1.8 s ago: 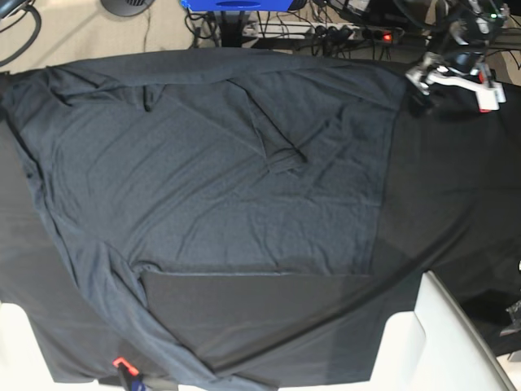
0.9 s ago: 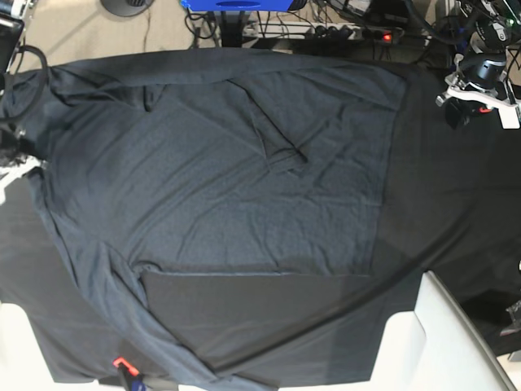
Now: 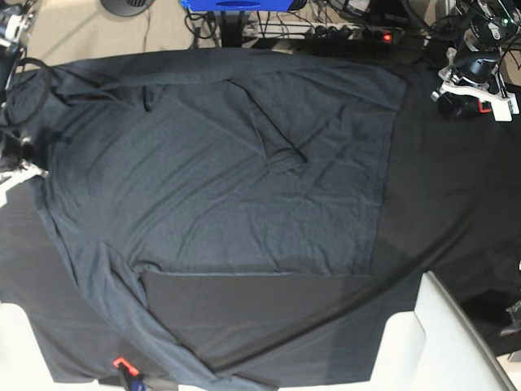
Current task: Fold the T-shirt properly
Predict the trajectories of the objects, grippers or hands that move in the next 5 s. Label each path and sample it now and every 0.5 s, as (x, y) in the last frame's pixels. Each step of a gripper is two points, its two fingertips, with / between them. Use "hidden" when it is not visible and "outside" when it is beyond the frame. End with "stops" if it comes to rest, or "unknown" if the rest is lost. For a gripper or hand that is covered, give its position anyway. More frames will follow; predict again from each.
robot's right gripper: (40, 178)/(39, 178) (14, 188)/(14, 188) (21, 202)/(20, 201) (45, 180)/(45, 180) (36, 185)/(36, 185) (21, 185)/(21, 185) (8, 190)/(8, 190) (26, 243)/(0, 231) (44, 226)/(20, 217) (34, 222)/(33, 222) (35, 213)/(35, 213)

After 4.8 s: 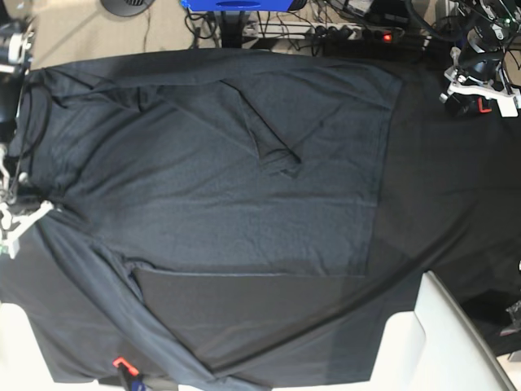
robot's left gripper: (455, 113)/(455, 113) (456, 113)/(456, 113) (455, 110)/(455, 110) (456, 110)/(456, 110) (451, 125)/(451, 125) (437, 185)/(424, 196) (407, 191)/(391, 199) (396, 194)/(380, 202) (387, 195)/(372, 203) (373, 194)/(372, 195) (380, 180)/(379, 180)
robot's right gripper: (35, 222)/(34, 222) (50, 190)/(49, 189) (58, 195)/(38, 193) (65, 210)/(52, 206) (57, 201)/(56, 201) stops

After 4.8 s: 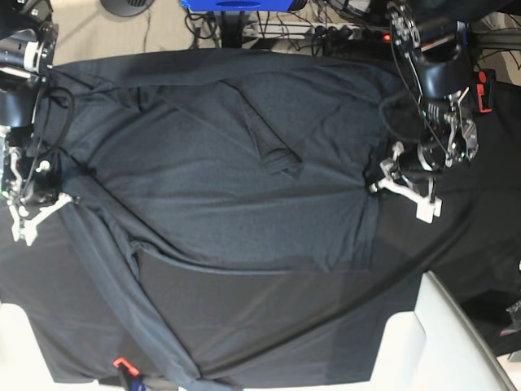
dark blue long-sleeved T-shirt: (198, 172) (198, 164) (197, 160) (197, 160) (197, 160) (197, 160) (197, 160) (197, 160) (199, 165) stops
robot's left gripper: (374, 190)/(374, 191) (385, 159)/(384, 160) (388, 147)/(387, 147) (411, 149)/(384, 151) (438, 213)/(415, 225) (404, 223)/(383, 237) (389, 230)/(367, 243) (382, 233)/(381, 234) (383, 275)/(382, 275) (385, 288)/(384, 289) (385, 286)/(384, 286)
robot's right gripper: (56, 201)/(56, 200) (56, 201)/(56, 200) (57, 201)/(56, 200) (57, 201)/(56, 200) (57, 201)/(56, 201) (57, 201)/(56, 201) (55, 201)/(55, 201) (54, 204)/(54, 204) (45, 233)/(44, 233) (41, 255)/(41, 255) (39, 263)/(38, 263)

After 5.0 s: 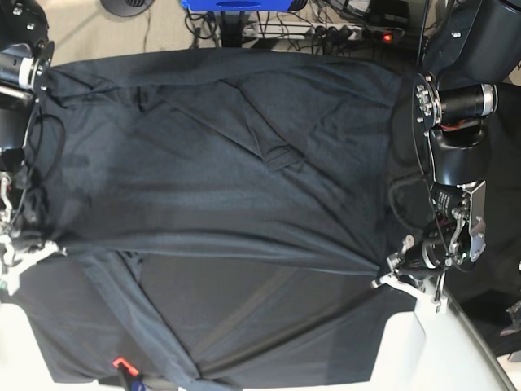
dark blue long-sleeved T-shirt: (199, 169) (198, 165) (195, 160) (191, 155) (188, 150) (186, 147) stops
robot's left gripper: (385, 286)/(384, 286) (378, 259)/(376, 259) (372, 216)/(371, 217) (369, 183)/(368, 183) (388, 166)/(387, 166) (389, 157)/(388, 157) (389, 146)/(388, 146) (398, 151)/(396, 151) (398, 151)/(397, 151) (437, 164)/(399, 164) (403, 170)/(363, 164)
robot's right gripper: (39, 263)/(38, 263) (46, 239)/(45, 239) (38, 228)/(37, 228) (37, 207)/(37, 207) (35, 205)/(34, 205) (23, 185)/(22, 185) (32, 180)/(31, 180) (33, 178)/(32, 178) (35, 173)/(34, 172) (35, 173)/(35, 173) (36, 180)/(35, 180)

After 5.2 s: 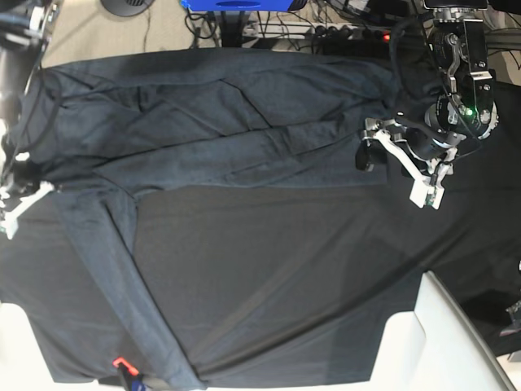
robot's left gripper: (402, 173)/(363, 167) (403, 172)/(363, 167) (402, 156)/(364, 152) (403, 163)/(365, 159) stops
robot's right gripper: (35, 192)/(34, 192) (51, 192)/(51, 192) (57, 175)/(57, 175) (41, 186)/(26, 181) (24, 157)/(24, 157) (31, 157)/(31, 157) (30, 159)/(30, 159) (44, 169)/(43, 169) (29, 172)/(29, 172) (9, 178)/(9, 178) outside

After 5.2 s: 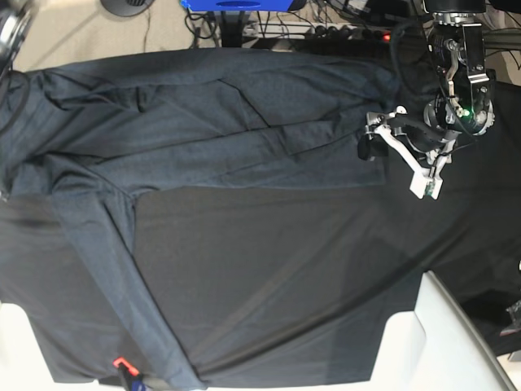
robot's left gripper: (403, 160)/(364, 156) (409, 155)/(372, 153) (443, 127)/(408, 121) (448, 121)/(413, 115) (447, 121)/(412, 115) (448, 122)/(413, 115) (448, 123)/(413, 116) (446, 114)/(412, 109) (446, 121)/(412, 116) stops
robot's right gripper: outside (16, 199)/(1, 187) (28, 187)/(14, 174) (32, 184)/(19, 171) (22, 174)/(9, 160) (34, 175)/(22, 161) (32, 183)/(20, 168) (25, 178)/(25, 178) (18, 169)/(18, 169) (14, 166)/(14, 165) (12, 164)/(11, 163)

